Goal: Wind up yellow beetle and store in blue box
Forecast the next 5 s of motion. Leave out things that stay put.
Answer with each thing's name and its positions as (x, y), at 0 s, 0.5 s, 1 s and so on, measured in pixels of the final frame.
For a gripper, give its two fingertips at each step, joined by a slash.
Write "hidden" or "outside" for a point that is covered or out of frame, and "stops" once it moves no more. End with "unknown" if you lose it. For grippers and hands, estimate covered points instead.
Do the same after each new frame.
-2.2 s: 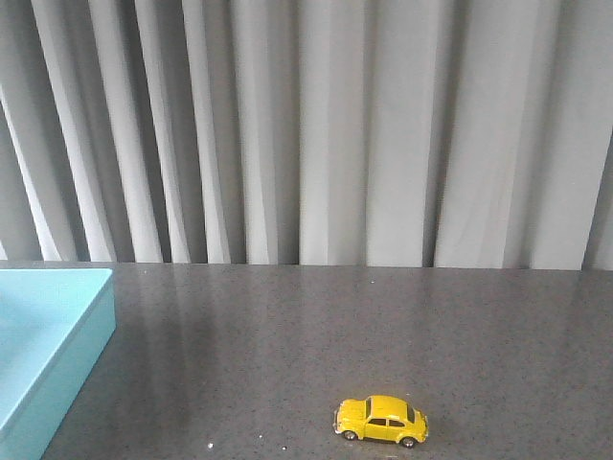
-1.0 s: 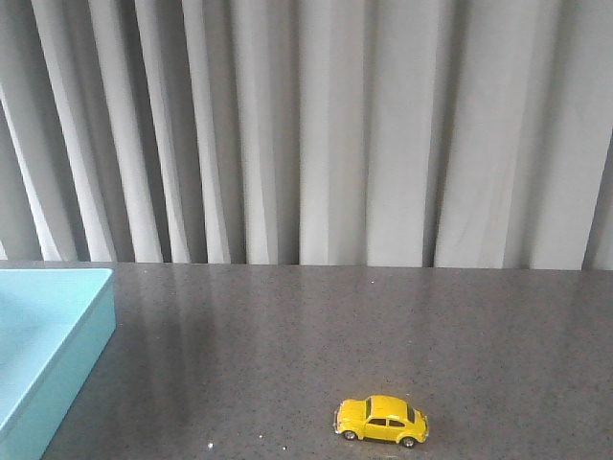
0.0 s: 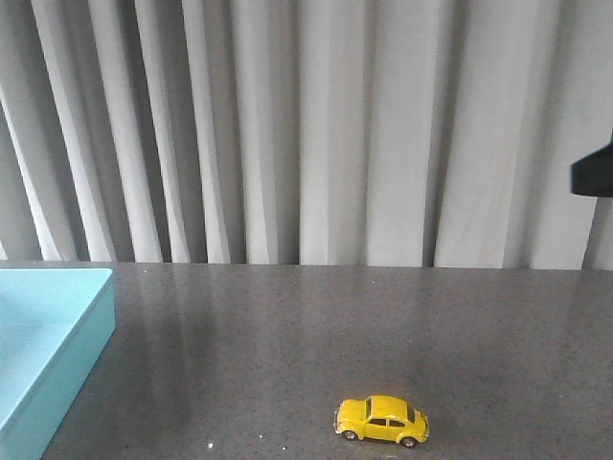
yellow toy beetle car: (381, 421) (381, 421) (381, 421) (386, 421) (397, 423) (416, 425) (455, 428) (514, 431) (547, 434) (534, 432) (510, 430)
robot's right gripper: (605, 179)/outside (424, 279)/(475, 284) (384, 349)/(431, 352) (381, 382)/(426, 384) (388, 392)/(433, 391) (419, 405)/(460, 396) (446, 409)/(487, 398) (506, 413)/(547, 398) (538, 415)/(578, 398) (558, 412)/(598, 393) (526, 253)/(570, 248)

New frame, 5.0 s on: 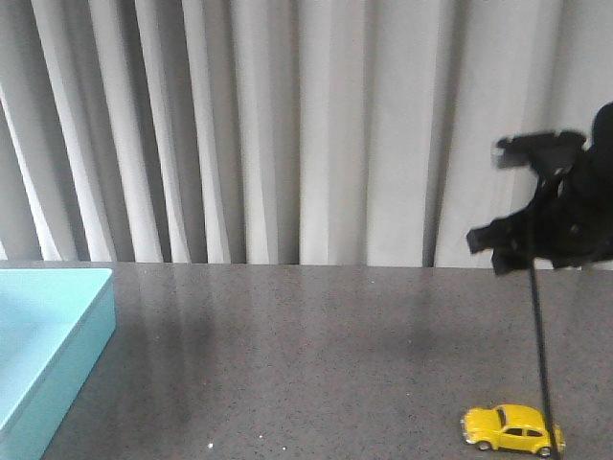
yellow toy beetle car: (512, 430) (265, 404) (139, 389) (129, 387) stops
robot's left gripper: outside outside outside outside outside outside outside outside outside/(18, 193) (38, 129)/(72, 162) (36, 145)/(71, 186)
robot's right gripper: (525, 256)/(569, 251) outside stops

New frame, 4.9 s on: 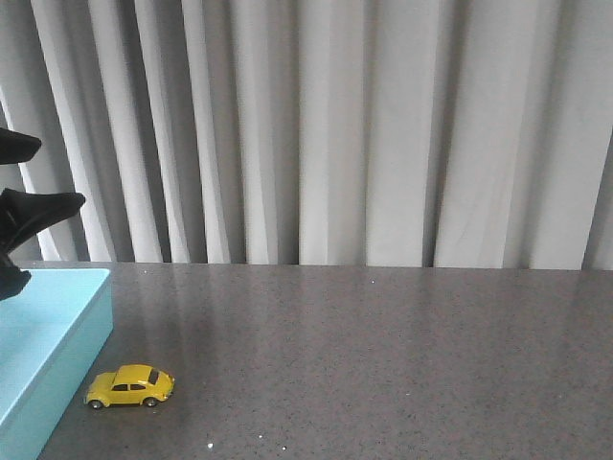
yellow toy beetle car: (129, 387) (129, 387) (129, 387) (129, 387) (129, 387) (128, 387) (126, 386) (132, 381) (134, 301) (23, 251) (5, 297)
robot's left gripper: (42, 158)/(75, 200) (34, 119)/(74, 155) (26, 118)/(70, 159) (75, 118)/(104, 159) (137, 276)/(149, 307) (144, 335)/(153, 364) (143, 364)/(151, 387) (154, 357)/(163, 375) (153, 281)/(163, 297) (9, 213)/(29, 223) (7, 316)/(26, 321)

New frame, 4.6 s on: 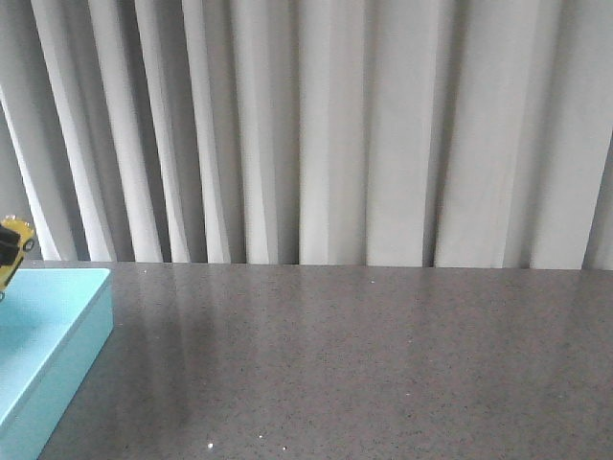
yellow toy beetle car: (4, 257) (5, 305) (11, 361) (16, 380) stops
robot's left gripper: outside/(17, 240) (7, 316)/(26, 321) outside/(21, 322) outside/(16, 292) outside outside outside outside outside stops

